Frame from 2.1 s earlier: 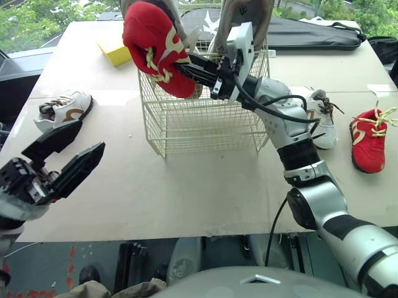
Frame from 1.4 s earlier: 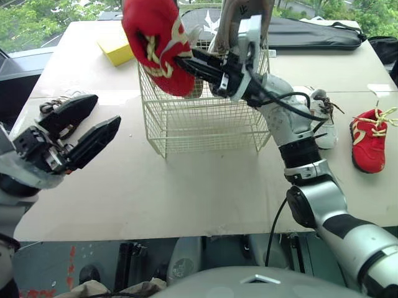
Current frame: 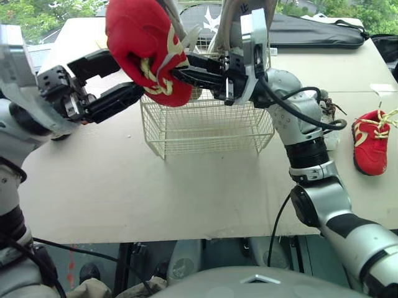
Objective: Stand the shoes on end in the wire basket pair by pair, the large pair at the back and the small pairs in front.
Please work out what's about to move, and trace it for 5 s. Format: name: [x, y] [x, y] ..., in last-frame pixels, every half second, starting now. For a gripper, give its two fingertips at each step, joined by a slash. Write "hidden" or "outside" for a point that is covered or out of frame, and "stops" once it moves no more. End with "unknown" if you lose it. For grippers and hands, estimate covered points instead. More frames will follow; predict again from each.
small red shoe: [148, 48] [153, 56] [137, 48] [166, 41] [181, 70] [190, 81] [192, 81] [191, 81] stops
left gripper: [127, 51]/[147, 87] [142, 64]/[151, 78] [123, 55]/[132, 66] [149, 43]/[154, 57] [154, 58]/[167, 79] [125, 67]/[140, 82] [157, 85]/[171, 105] [235, 104]/[246, 140] [243, 110]/[249, 148] [244, 119]/[250, 158] [242, 116]/[249, 154]
right gripper: [178, 56]/[171, 72] [182, 59]/[173, 81] [255, 58]/[240, 103] [310, 86]/[287, 133] [312, 84]/[287, 131] [316, 79]/[289, 121] [350, 97]/[318, 121] [392, 128]/[361, 139] [388, 138]/[373, 146] [383, 143]/[374, 148] [385, 145]/[376, 149]

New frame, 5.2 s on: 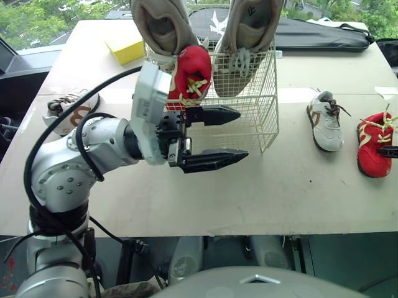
small red shoe: [375, 145] [370, 140] [345, 103] [275, 31] [254, 40] [248, 68] [242, 73] stops
small white shoe with brown logo: [73, 110] [73, 110] [73, 110] [73, 110] [73, 110] [73, 110] [73, 110] [73, 110] [73, 110] [73, 110] [67, 99]
left gripper: [241, 114]/[248, 153] [240, 112]/[248, 150] [229, 104]/[236, 139] [186, 83]/[199, 111] [167, 73]/[184, 100] [165, 79]/[182, 106] [165, 81]/[181, 108] [107, 97]/[128, 110] [34, 117]/[62, 112] [26, 122]/[51, 124] [47, 108]/[60, 111]
right gripper: [386, 145]/[377, 150] [380, 141]/[372, 145] [358, 102]/[349, 109] [293, 23]/[284, 32] [277, 45]/[268, 58] [269, 68]/[259, 81] [284, 80]/[264, 102] [277, 95]/[262, 130] [264, 110]/[257, 160] [264, 121]/[256, 171] [270, 118]/[260, 168]

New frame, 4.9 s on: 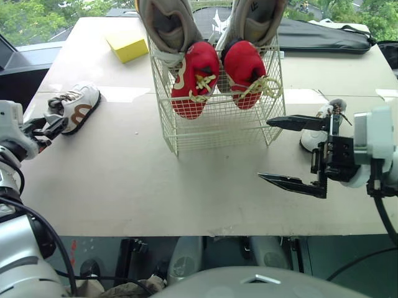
small white shoe with brown logo: [73, 109] [44, 59] hidden [283, 62] [292, 119] [283, 126] [281, 108] [276, 72] [255, 75] [222, 81] [185, 86]
left gripper: [53, 118]/[67, 119] [24, 67]/[34, 78] outside [226, 23]/[219, 32] [258, 67]/[249, 82] [258, 81]/[249, 94] [253, 88]/[250, 102] [240, 95]/[246, 111] [243, 85]/[255, 98] [211, 86]/[223, 97] [168, 88]/[181, 104]
right gripper: [266, 122]/[258, 174] [285, 99]/[269, 145] [343, 52]/[328, 87] [347, 63]/[350, 85] [311, 97]/[327, 110] [294, 117]/[298, 132] [289, 107]/[283, 123] [287, 81]/[273, 99] [270, 85]/[256, 109] [281, 91]/[265, 126] [305, 105]/[287, 141]

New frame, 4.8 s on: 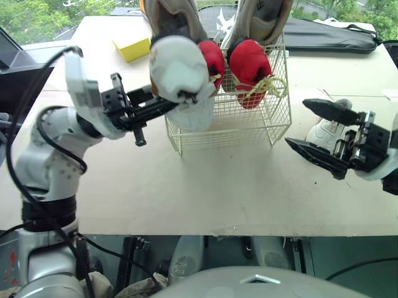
small red shoe: [196, 80] [199, 80] [203, 79] [205, 79] [202, 79] [198, 79] stops
small white shoe with brown logo: [184, 83] [186, 91] [188, 100] [188, 106] [183, 106] [177, 107] stops
small white shoe with brown logo: [323, 126] [323, 126] [323, 126] [323, 126] [323, 126] [323, 126] [323, 126] [322, 126] [321, 125] [330, 55] [275, 42]
left gripper: [169, 87]/[182, 101] [166, 91]/[180, 109] [163, 94]/[178, 116] [166, 99]/[181, 124] [191, 106]/[205, 135] [216, 114]/[229, 147] [227, 117]/[240, 152] [227, 120]/[240, 155] [227, 122]/[239, 159] [206, 108]/[218, 144] [167, 120]/[174, 156]
right gripper: [303, 101]/[285, 138] [309, 111]/[290, 145] [315, 120]/[296, 152] [321, 127]/[303, 155] [327, 123]/[315, 142] [333, 119]/[327, 128] [338, 121]/[334, 125] [336, 125]/[332, 128] [330, 127]/[326, 132] [342, 61]/[334, 73] [297, 42]/[287, 54]

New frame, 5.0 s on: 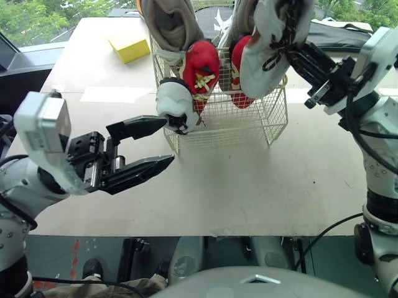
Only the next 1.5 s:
small white shoe with brown logo: [275, 42] [262, 71] [257, 90] [251, 109]
left gripper: [167, 120]/[174, 156] [166, 109]/[176, 146] [170, 113]/[180, 147] [174, 117]/[184, 148]
right gripper: [297, 42]/[287, 54] [281, 74]/[275, 89] [285, 84]/[273, 106] [288, 94]/[271, 122]

